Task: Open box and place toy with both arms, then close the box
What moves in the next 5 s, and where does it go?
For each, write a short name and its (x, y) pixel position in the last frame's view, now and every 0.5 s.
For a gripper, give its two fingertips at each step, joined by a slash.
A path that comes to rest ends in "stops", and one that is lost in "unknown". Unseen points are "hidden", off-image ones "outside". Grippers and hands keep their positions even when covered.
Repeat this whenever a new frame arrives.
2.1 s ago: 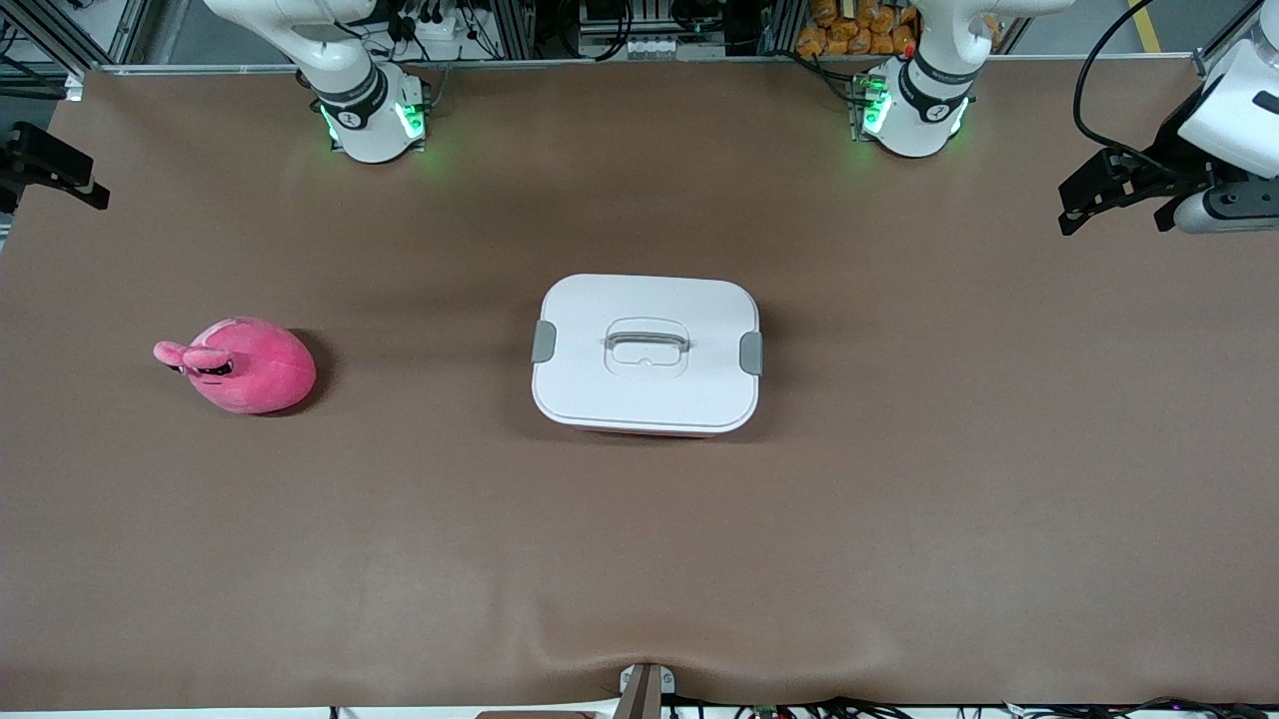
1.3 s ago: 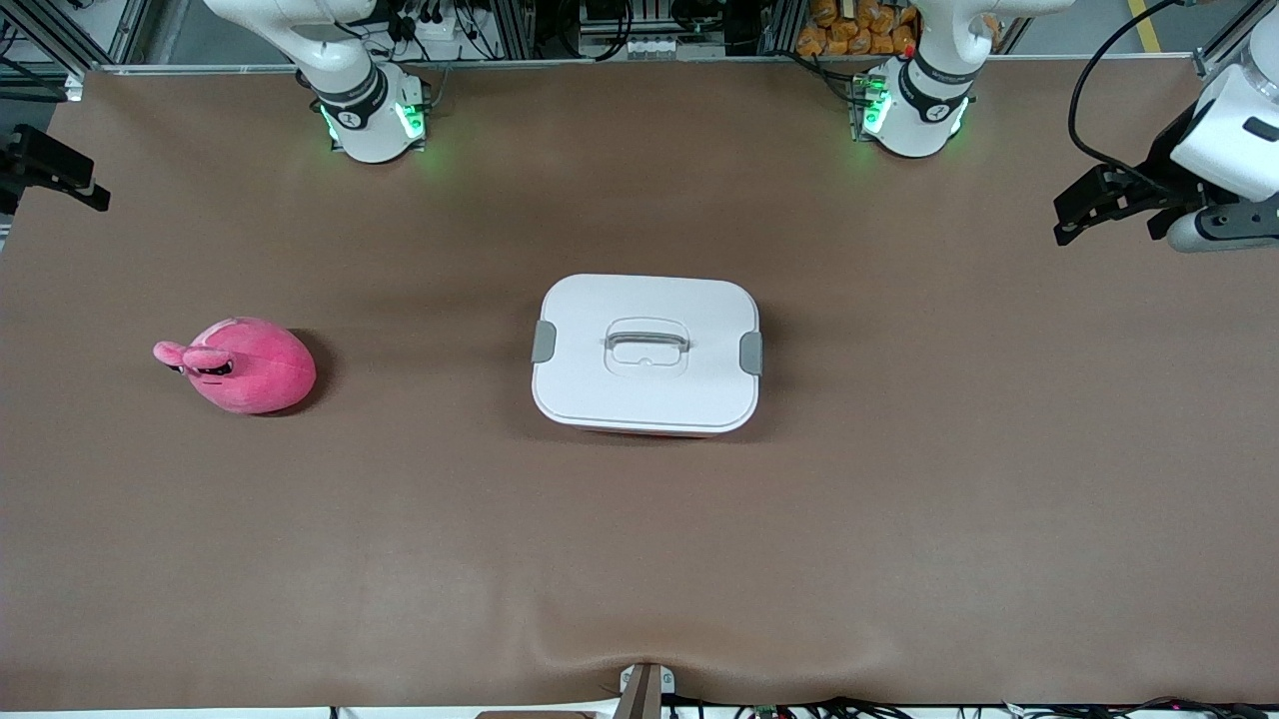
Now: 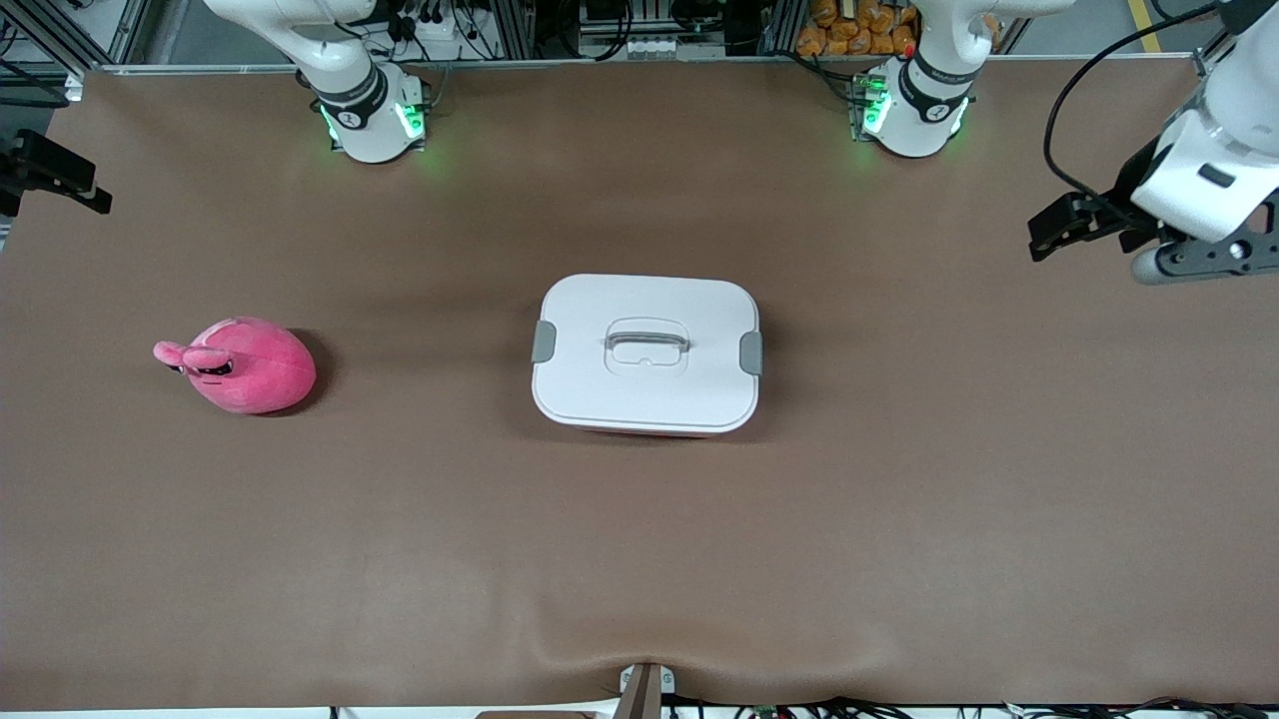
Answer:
robot's left gripper: (1042, 263)/(1127, 254) (963, 297)/(1039, 280) (902, 308)/(971, 280) (860, 323)/(921, 287) (780, 349)/(825, 302) (716, 374)/(746, 321) (682, 377)/(704, 322) (654, 374)/(670, 319) (640, 361)/(654, 311) (638, 353)/(646, 313) (639, 349)/(644, 318)
robot's right gripper: (20, 208)/(106, 205) (20, 208)/(106, 206) (21, 208)/(106, 206) (28, 215)/(113, 213) (28, 215)/(113, 213) (28, 215)/(112, 213) (29, 217)/(113, 215) (33, 221)/(116, 218) (57, 242)/(137, 240) (78, 259)/(154, 251) (99, 283)/(169, 259)

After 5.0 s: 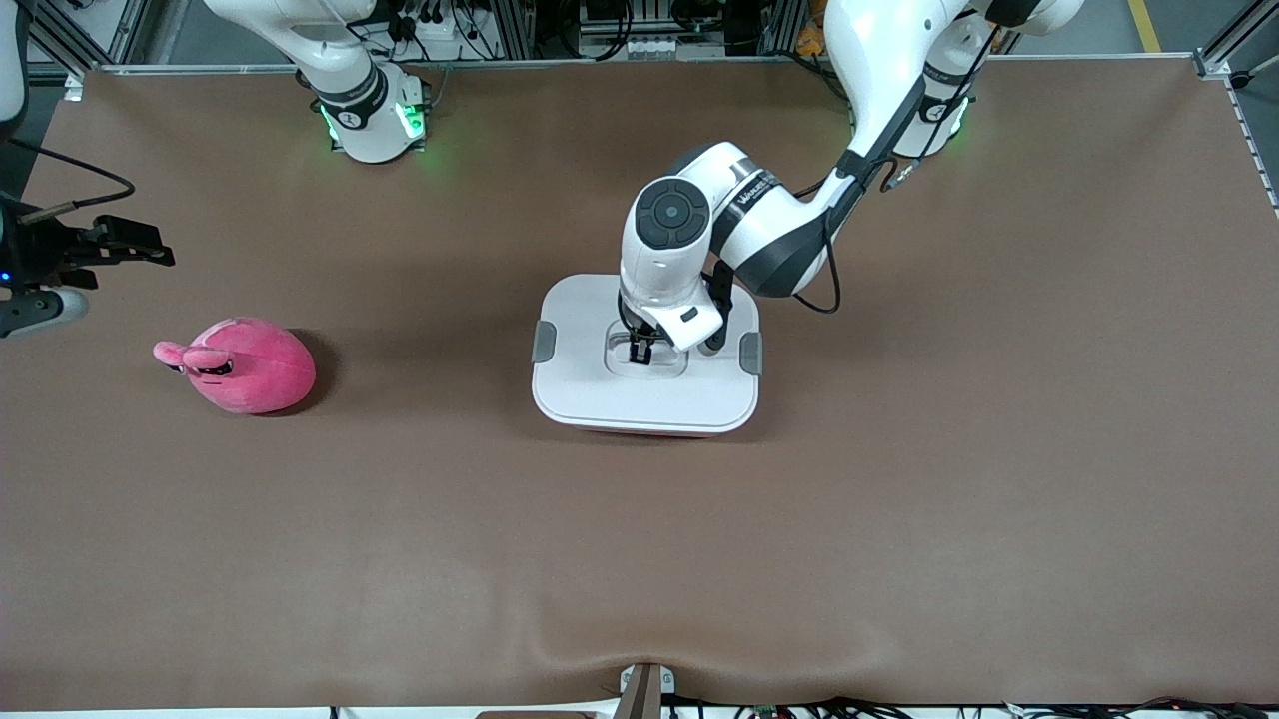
robot's right gripper: (97, 280)/(168, 258) (116, 310)/(177, 275) (124, 349)/(171, 302) (135, 385)/(169, 328) (162, 394)/(188, 337) (189, 390)/(210, 335) (193, 397)/(209, 340) (201, 394)/(215, 338) (208, 382)/(217, 347) (213, 377)/(220, 348) (218, 366)/(220, 357)

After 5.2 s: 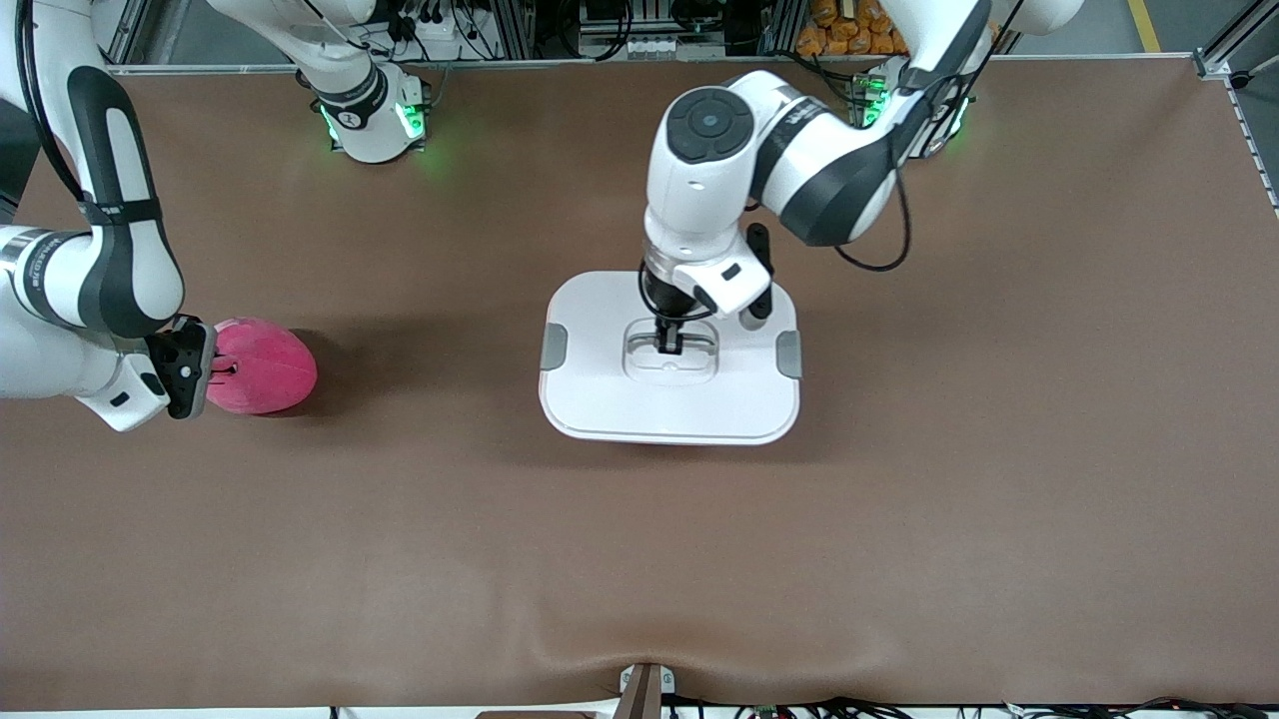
white lid with grey handle: (669, 357) (726, 379) (806, 398) (888, 408) (947, 406) (977, 400) (989, 402) (1007, 412) (1021, 411) (1035, 404) (1034, 400)
pink plush toy: (248, 365) (244, 367) (240, 359) (245, 345) (267, 331) (300, 320) (343, 311) (390, 300) (438, 284) (470, 277) (509, 286)
robot's left gripper: (664, 339)/(665, 334) (723, 360)/(723, 355) (805, 380)/(806, 375) (897, 395)/(898, 390) (976, 392)/(977, 387) (978, 388)/(980, 383) (1000, 394)/(1001, 389) (1015, 407)/(1015, 402) (1024, 403)/(1023, 399) (1042, 393)/(1041, 388) (1038, 390)/(1038, 385)
robot's right gripper: (219, 366)/(221, 357) (208, 360)/(210, 352) (199, 351)/(201, 342) (201, 336)/(204, 328) (225, 315)/(229, 307) (262, 307)/(267, 299) (312, 296)/(319, 290) (361, 283)/(369, 278) (405, 265)/(414, 263) (447, 253)/(456, 252) (488, 261)/(497, 261)

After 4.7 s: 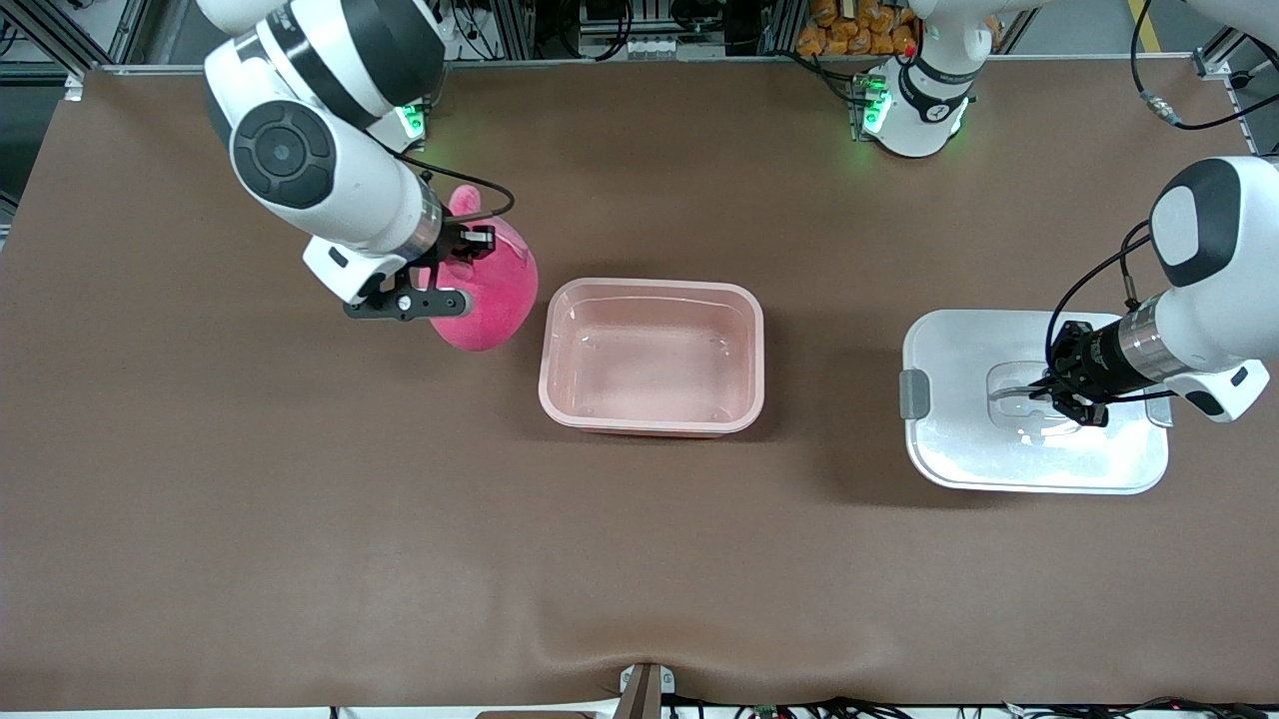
white lid with grey handle: (1035, 401) (1033, 400) (1031, 403) (1041, 403) (1041, 400) (1037, 393) (1035, 389) (1036, 385) (1037, 380) stops
pink plush toy: (480, 278) (536, 294) (564, 311) (599, 331) (609, 341) (616, 347) (622, 355) (632, 362) (644, 364) (657, 365) (658, 365)
robot's left gripper: (1040, 391)/(1040, 387) (1038, 390)/(1037, 385) (1039, 394)/(1038, 389) (1049, 392)/(1048, 387) (1050, 391)/(1049, 386) (1047, 383)/(1045, 378) (1046, 377)/(1045, 372) (1046, 372)/(1045, 367) (1049, 369)/(1048, 363) (1050, 365)/(1049, 360) (1058, 359)/(1057, 354)
robot's right gripper: (461, 256)/(470, 256) (519, 271)/(528, 272) (545, 289)/(554, 290) (588, 309)/(597, 311) (596, 319)/(604, 321) (604, 325)/(612, 326) (608, 329)/(616, 331) (625, 347)/(632, 349) (647, 358)/(654, 360) (672, 368)/(679, 370) (692, 370)/(700, 373)

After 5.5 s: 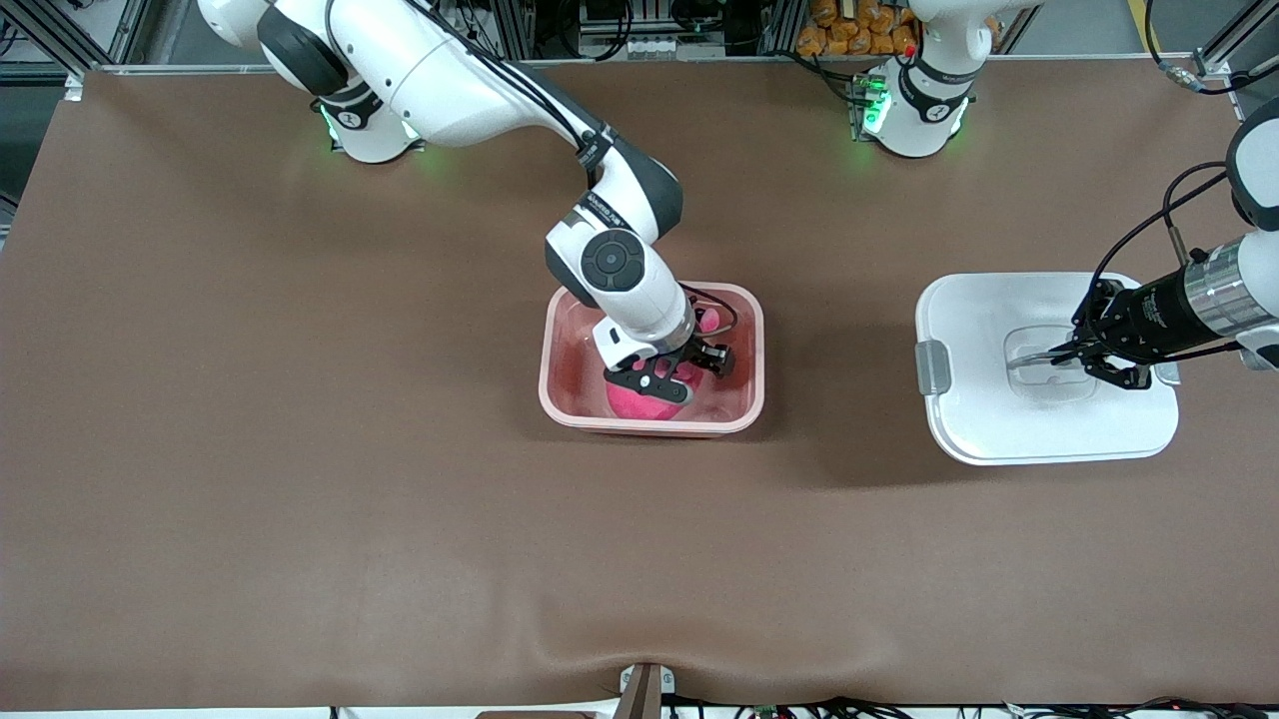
white lid with grey handle: (1047, 367) (1050, 360) (1055, 357) (1059, 352) (1061, 342) (1062, 340) (1063, 341) (1039, 340) (986, 345) (922, 354) (858, 362)
pink plush toy: (658, 365) (658, 365) (660, 365) (668, 366) (679, 367) stops
robot's left gripper: (1060, 356)/(1058, 351) (1063, 348)/(1061, 342) (1067, 345)/(1066, 340) (1069, 340)/(1068, 335) (1074, 331)/(1073, 325) (1075, 325)/(1074, 319) (1076, 327)/(1074, 322) (1059, 328)/(1058, 322) (997, 331)/(996, 325) (928, 339)/(927, 333) (870, 352)/(869, 347)
robot's right gripper: (677, 362)/(720, 373) (677, 363)/(728, 376) (678, 366)/(726, 385) (690, 363)/(735, 389) (702, 370)/(743, 400) (707, 368)/(746, 401) (705, 362)/(745, 396) (675, 360)/(718, 397) (614, 362)/(663, 398) (561, 353)/(612, 390) (507, 346)/(563, 381)

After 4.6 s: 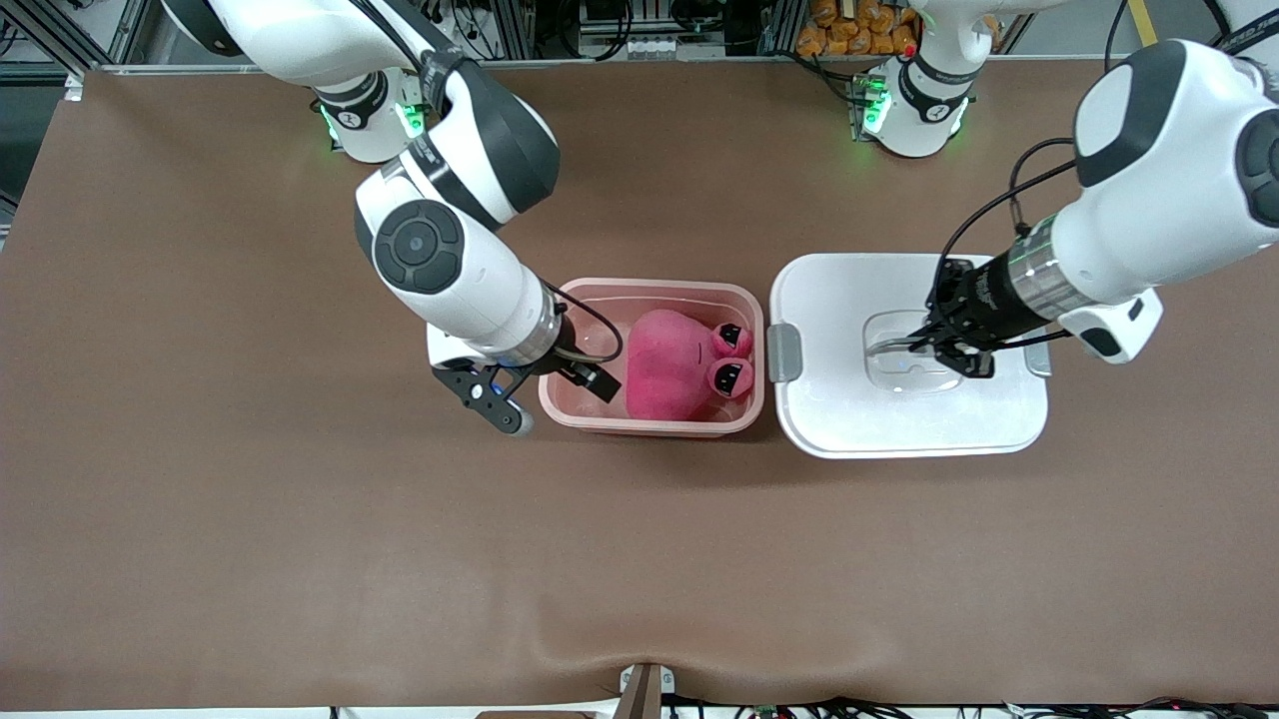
white lid with grey handle: (909, 355) (845, 363) (786, 369) (749, 362) (717, 357) (704, 354) (690, 351) (677, 345) (665, 340) (663, 340) (655, 346)
robot's left gripper: (916, 342)/(915, 336) (856, 353)/(856, 348) (784, 353)/(784, 348) (741, 338)/(741, 333) (712, 342)/(712, 337) (688, 335)/(688, 330) (683, 335)/(683, 330) (666, 324)/(667, 319) (654, 319)/(655, 314) (654, 323)/(654, 319) (647, 329)/(648, 325)
robot's right gripper: (552, 352)/(605, 389) (489, 348)/(547, 383) (382, 347)/(446, 375) (317, 336)/(385, 359) (244, 315)/(317, 330) (188, 287)/(264, 296) (89, 270)/(176, 266) (61, 264)/(147, 257) (43, 249)/(130, 242) (47, 232)/(131, 226) (53, 222)/(136, 217)

